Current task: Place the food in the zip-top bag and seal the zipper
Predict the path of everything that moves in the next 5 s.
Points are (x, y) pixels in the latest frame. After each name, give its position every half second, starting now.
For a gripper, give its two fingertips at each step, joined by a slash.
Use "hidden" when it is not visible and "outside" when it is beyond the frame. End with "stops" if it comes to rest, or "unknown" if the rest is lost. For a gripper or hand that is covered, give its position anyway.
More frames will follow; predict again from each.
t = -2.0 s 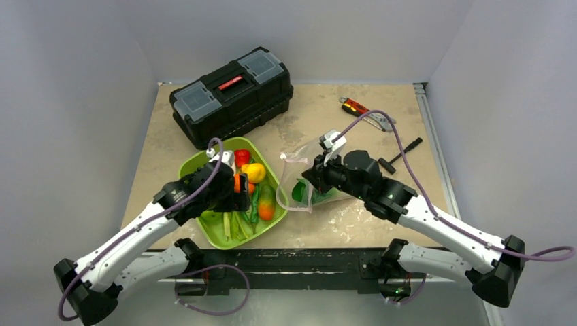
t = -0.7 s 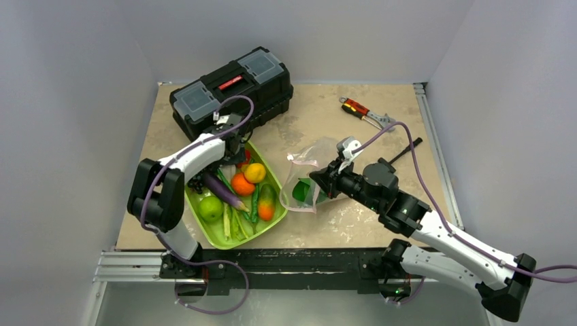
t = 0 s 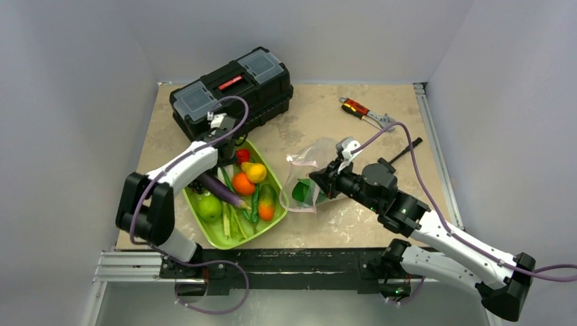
pale green celery bunch: (231, 196) (221, 181) (202, 155) (210, 181) (253, 199) (246, 199) (244, 200) (243, 199) (246, 200) (263, 227) (274, 216)
green apple: (209, 208) (210, 204) (222, 206) (233, 215) (231, 212) stops
purple eggplant: (223, 191) (195, 194) (200, 198) (218, 206) stops
round orange fruit: (243, 184) (234, 183) (230, 172) (231, 172) (231, 172) hidden hidden hidden hidden hidden hidden
yellow pear: (255, 173) (263, 185) (262, 189) (262, 189) (264, 191) (263, 191) (263, 191) (263, 195) (263, 195) (263, 195) hidden
green and orange mango: (266, 203) (267, 211) (267, 211) (268, 212) (268, 214) (267, 214) (267, 214) (267, 215) (268, 215) hidden (269, 215)
robot's left gripper: (222, 162)/(225, 161) (208, 139)/(211, 139) (195, 121)/(198, 121) (221, 146)/(224, 147) (240, 163)/(263, 167) (243, 186)/(263, 192) (238, 182)/(257, 184) (244, 185)/(248, 185) (254, 193)/(257, 195) (279, 215)/(281, 216) (286, 204)/(290, 204)

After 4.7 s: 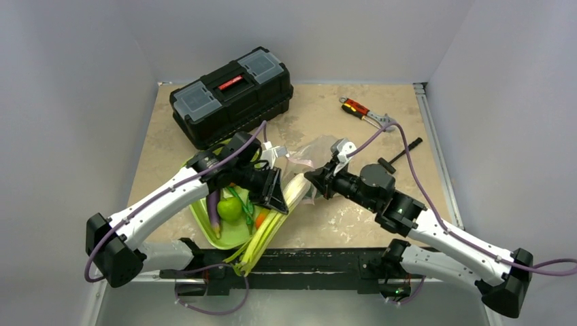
clear zip-top bag: (315, 173) (315, 174) (314, 176) (313, 180) (312, 182) (312, 181) (312, 180) (309, 178) (305, 176) (302, 177) (305, 186)
pale green celery bunch: (270, 222) (278, 210) (281, 207) (280, 213) (281, 214) (279, 214) (278, 214) (282, 200) (286, 186) (289, 178) (297, 190)
dark green leafy vegetable: (312, 189) (311, 191) (312, 194) (314, 197) (315, 197) (315, 196) (314, 195) hidden hidden hidden (307, 201)
robot's left gripper: (284, 211)/(287, 211) (286, 199)/(290, 199) (291, 187)/(300, 188) (270, 197)/(286, 200) (261, 225)/(276, 232) (272, 224)/(277, 227) (273, 219)/(275, 220) (282, 211)/(283, 212) (287, 189)/(289, 190) (279, 177)/(289, 181) (274, 194)/(287, 198)
robot's right gripper: (305, 174)/(305, 174) (300, 181)/(301, 180) (299, 179)/(300, 178) (295, 180)/(296, 180) (294, 178)/(295, 178) stops

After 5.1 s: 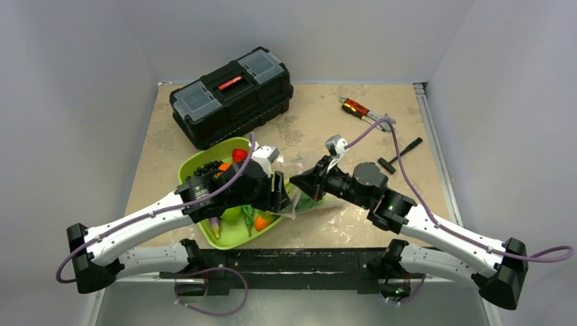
clear zip-top bag: (306, 188) (302, 185) (300, 185) (303, 190) (306, 196) (309, 200) (308, 200) (308, 196) (306, 178) (311, 179) (317, 185)
pale green celery bunch: (299, 194) (297, 189) (296, 189) (300, 197) (303, 205) (305, 209) (304, 209) (302, 206) (304, 184) (310, 184) (313, 190)
dark green leafy vegetable: (307, 201) (301, 197) (299, 195) (301, 200) (304, 205) (309, 209) (311, 211) (311, 207) (301, 184) (302, 182) (305, 186)
robot's left gripper: (276, 198)/(290, 202) (283, 196)/(284, 196) (280, 179)/(281, 180) (274, 183)/(275, 184) (275, 191)/(281, 195) (261, 188)/(281, 201) (256, 172)/(277, 178) (290, 168)/(290, 169) (316, 98)/(317, 99) (337, 173)/(340, 174) (317, 172)/(329, 182)
robot's right gripper: (290, 179)/(290, 178) (289, 180)/(290, 179) (287, 181)/(288, 181) (290, 184)/(290, 183) (291, 187)/(291, 186) (294, 187)/(294, 186) (298, 181)/(298, 181) (299, 177)/(300, 176) (315, 134)/(316, 134) (330, 196)/(331, 196) (331, 191)/(331, 191)

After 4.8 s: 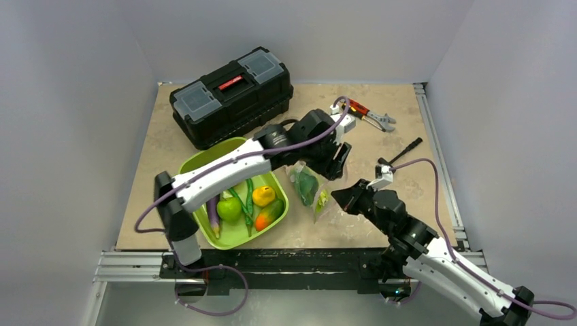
clear zip-top bag: (316, 186) (319, 183) (318, 178) (317, 177) (317, 177) (316, 178) (316, 179) (316, 180) (316, 179) (310, 173) (301, 167)
pale green celery bunch: (313, 191) (312, 188) (311, 184) (310, 182) (310, 183) (311, 184) (312, 186) (312, 187) (312, 187) (307, 181) (301, 175)
dark green leafy vegetable: (306, 186) (305, 186) (305, 184) (305, 183) (306, 183) (306, 184) (306, 187) (306, 190) (305, 190) (300, 182) (292, 173)
robot's left gripper: (327, 165)/(341, 175) (310, 177)/(318, 182) (313, 177)/(313, 177) (312, 172)/(313, 172) (312, 172)/(313, 172) (312, 171)/(312, 172) (315, 181)/(315, 182) (318, 182)/(319, 182) (309, 176)/(309, 176) (306, 168)/(307, 168) (294, 156)/(294, 156)
robot's right gripper: (332, 193)/(333, 193) (329, 189)/(329, 189) (327, 182)/(335, 182) (306, 198)/(324, 186) (302, 202)/(315, 193) (313, 203)/(316, 201) (310, 195)/(311, 195) (301, 192)/(303, 191) (316, 194)/(331, 191) (301, 201)/(313, 191) (249, 224)/(262, 202)

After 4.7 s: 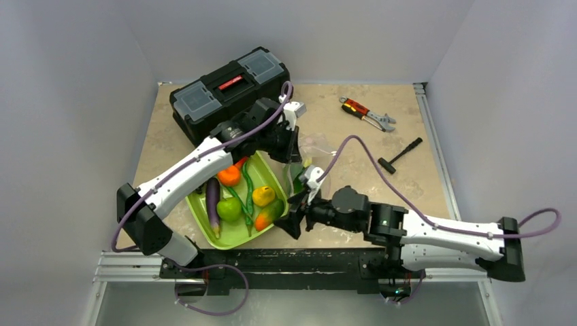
clear zip-top bag: (305, 169) (298, 165) (293, 162) (292, 160) (292, 160) (292, 160) (292, 161) (297, 162) (298, 161) (299, 157) (302, 154)
pale green celery bunch: (304, 177) (298, 172) (292, 168) (290, 167) (290, 167) (290, 167) (291, 168) (294, 168) (296, 168) (297, 168) (303, 172)
green apple: (229, 209) (229, 209) hidden hidden hidden (239, 193) (285, 168) (297, 162) (302, 154) stops
dark green leafy vegetable: (297, 176) (287, 170) (281, 165) (279, 163) (279, 163) (279, 163) (280, 164) (285, 170) (289, 169) (291, 170) (297, 175)
robot's left gripper: (301, 160)/(301, 160) (291, 153)/(291, 153) (282, 147)/(282, 148) (279, 147)/(279, 147) (278, 146)/(278, 146) (278, 145)/(278, 146) (283, 148)/(283, 148) (288, 151)/(289, 152) (289, 151)/(290, 151) (289, 146)/(290, 146) (295, 133)/(295, 133)
robot's right gripper: (274, 220)/(286, 200) (234, 226)/(250, 204) (226, 225)/(244, 202) (222, 218)/(239, 195) (228, 216)/(239, 200) (233, 205)/(247, 185) (277, 179)/(296, 168) (292, 170)/(313, 164) (291, 161)/(318, 156) (294, 155)/(325, 148) (303, 144)/(318, 140)

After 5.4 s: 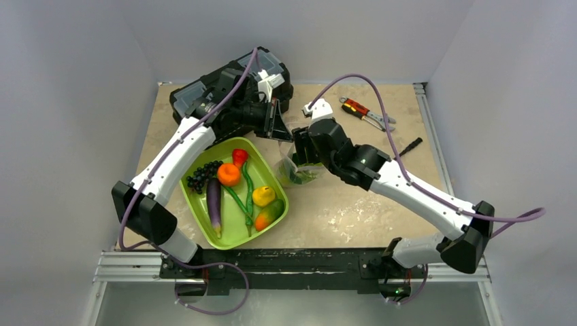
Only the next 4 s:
long straight green vegetable: (239, 200) (239, 200) (239, 200) (239, 200) (239, 200) hidden hidden hidden (270, 183)
dark green leafy vegetable: (297, 174) (293, 169) (291, 167) stops
robot's right gripper: (298, 148)/(317, 141) (300, 157)/(312, 153) (269, 185)/(287, 166) (233, 231)/(243, 214) (233, 225)/(244, 212) (241, 215)/(249, 207) (244, 213)/(246, 210) (246, 208)/(248, 205) (292, 206)/(294, 202)

